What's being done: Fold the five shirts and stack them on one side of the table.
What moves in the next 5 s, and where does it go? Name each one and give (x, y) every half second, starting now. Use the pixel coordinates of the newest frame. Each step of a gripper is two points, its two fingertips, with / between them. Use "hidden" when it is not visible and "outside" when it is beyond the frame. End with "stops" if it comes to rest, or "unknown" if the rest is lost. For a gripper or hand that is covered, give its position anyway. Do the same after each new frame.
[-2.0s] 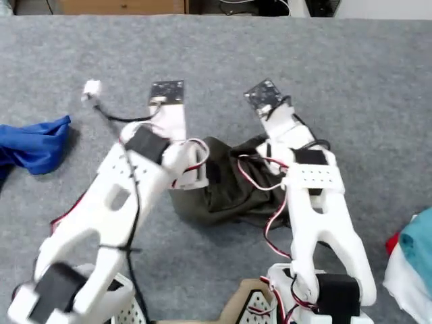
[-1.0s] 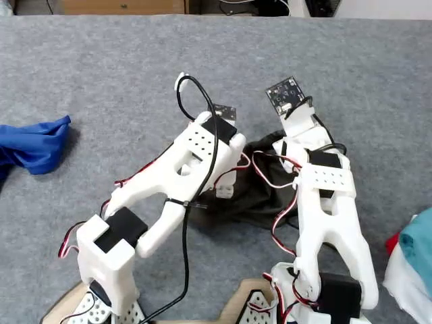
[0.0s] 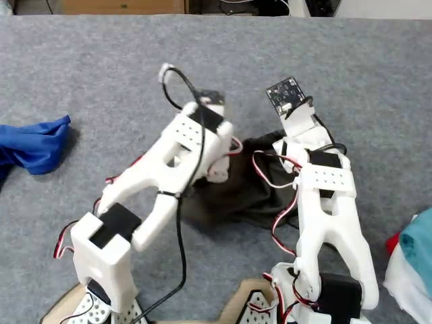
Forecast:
dark olive shirt: (242, 181) (235, 178) (228, 165) (229, 166) (230, 171) (230, 170) (231, 170) (232, 170) stops
left gripper: (206, 179)/(210, 179) (184, 136)/(188, 136) (155, 105)/(159, 105) (154, 104)/(161, 103) (149, 101)/(167, 97) (146, 100)/(170, 95) (153, 107)/(184, 99) (161, 113)/(198, 102) (148, 123)/(178, 117) (165, 131)/(191, 124) (168, 132)/(188, 127)
right gripper: (296, 157)/(285, 161) (296, 158)/(286, 162) (317, 147)/(295, 155) (304, 133)/(279, 138) (285, 135)/(266, 136) (285, 127)/(274, 127) (295, 142)/(281, 142) (304, 157)/(288, 157) (312, 135)/(287, 134) (304, 126)/(280, 124) (306, 125)/(282, 124)

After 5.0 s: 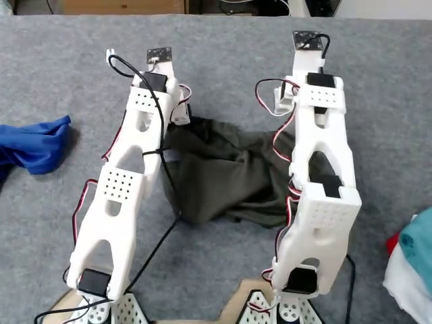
dark olive shirt: (234, 172) (233, 173) (232, 173) (232, 173) (237, 152) (231, 111) (206, 96) (216, 167) (231, 145) (219, 129) (202, 153)
left gripper: (168, 132)/(188, 127) (167, 133)/(174, 131) (166, 132)/(170, 131) (165, 131)/(169, 130) (166, 95)/(170, 93) (136, 19)/(142, 16) (5, 17)/(13, 15) (0, 78)/(0, 74) (12, 91)/(21, 89) (26, 83)/(35, 83) (44, 95)/(52, 94)
right gripper: (306, 125)/(282, 124) (289, 133)/(268, 133) (284, 139)/(268, 139) (283, 138)/(276, 138) (318, 91)/(313, 90) (364, 24)/(356, 23) (419, 15)/(406, 14) (431, 51)/(431, 53) (431, 35)/(429, 36) (425, 2)/(412, 1) (417, 9)/(397, 5)

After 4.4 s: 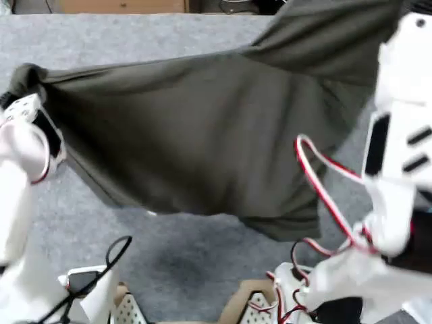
dark olive shirt: (223, 125) (205, 148) (187, 171) (178, 185) stops
left gripper: (22, 81)/(31, 80) (40, 93)/(48, 91) (59, 104)/(66, 103) (72, 120)/(81, 117) (77, 142)/(94, 136) (80, 157)/(102, 148) (80, 159)/(104, 150) (80, 164)/(105, 154) (92, 186)/(114, 178) (108, 207)/(126, 201) (107, 208)/(123, 203)
right gripper: (427, 0)/(415, 0) (418, 8)/(400, 4) (410, 16)/(385, 9) (400, 31)/(370, 23) (389, 57)/(354, 51) (374, 85)/(338, 80) (345, 117)/(312, 115) (286, 152)/(259, 156) (261, 175)/(238, 181) (268, 193)/(248, 197) (268, 192)/(251, 196)

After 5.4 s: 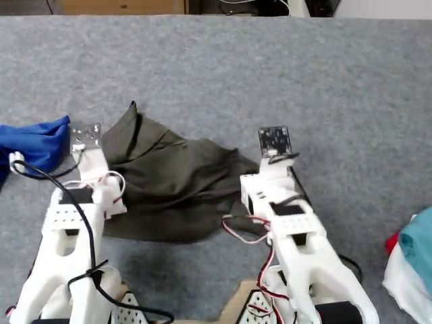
left gripper: (103, 202)/(118, 197) (102, 201)/(114, 197) (103, 202)/(111, 200) (105, 204)/(110, 202) (105, 205)/(110, 203) (105, 205)/(110, 203) (103, 194)/(107, 192) (100, 197)/(105, 195) stops
right gripper: (267, 191)/(250, 195) (266, 181)/(248, 185) (267, 168)/(247, 172) (231, 138)/(209, 144) (211, 168)/(198, 173) (227, 169)/(219, 171) (281, 162)/(269, 163) (221, 131)/(204, 137) (165, 118)/(148, 125) (139, 133)/(132, 137) (160, 122)/(155, 124)

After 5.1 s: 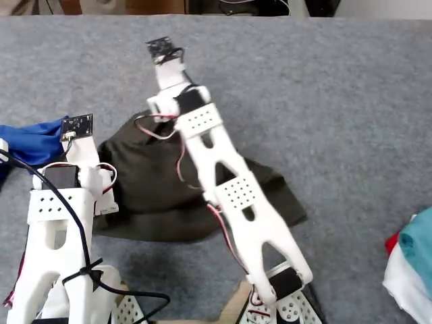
dark olive shirt: (186, 185) (194, 181) (189, 166) (190, 164) (206, 158) (212, 186) (211, 189) (211, 191) stops
left gripper: (99, 198)/(104, 196) (99, 189)/(103, 188) (97, 161)/(101, 159) (97, 163)/(101, 161) (97, 164)/(101, 162) (95, 168)/(100, 167) (98, 175)/(103, 173) (102, 182)/(107, 180) (99, 185)/(104, 183) (93, 190)/(97, 189) (90, 190)/(95, 188)
right gripper: (166, 118)/(161, 120) (215, 100)/(211, 101) (246, 29)/(241, 30) (251, 22)/(245, 23) (293, 11)/(286, 11) (317, 101)/(292, 104) (311, 115)/(285, 118) (305, 128)/(278, 133) (308, 138)/(283, 138) (306, 149)/(286, 148) (289, 142)/(268, 142)

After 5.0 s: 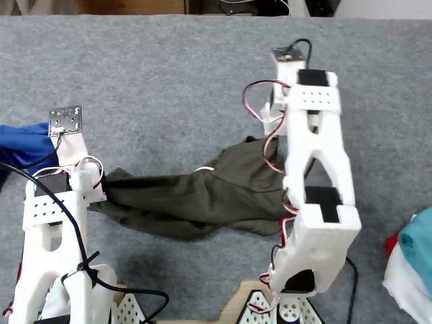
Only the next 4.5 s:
dark olive shirt: (208, 192) (208, 192) (208, 192) (207, 190) (202, 176) (196, 151) (187, 126) (190, 105) (206, 108) (226, 127)
left gripper: (90, 190)/(95, 188) (91, 189)/(96, 188) (91, 189)/(96, 188) (89, 183)/(94, 182) (80, 153)/(85, 151) (63, 104)/(68, 102) (36, 61)/(43, 59) (18, 40)/(26, 39) (16, 41)/(24, 40) (0, 51)/(0, 49)
right gripper: (289, 142)/(268, 142) (283, 142)/(264, 143) (278, 144)/(266, 144) (277, 139)/(272, 138) (296, 106)/(291, 105) (319, 59)/(313, 58) (324, 16)/(316, 16) (358, 0)/(346, 0) (410, 0)/(397, 0) (431, 44)/(431, 46)

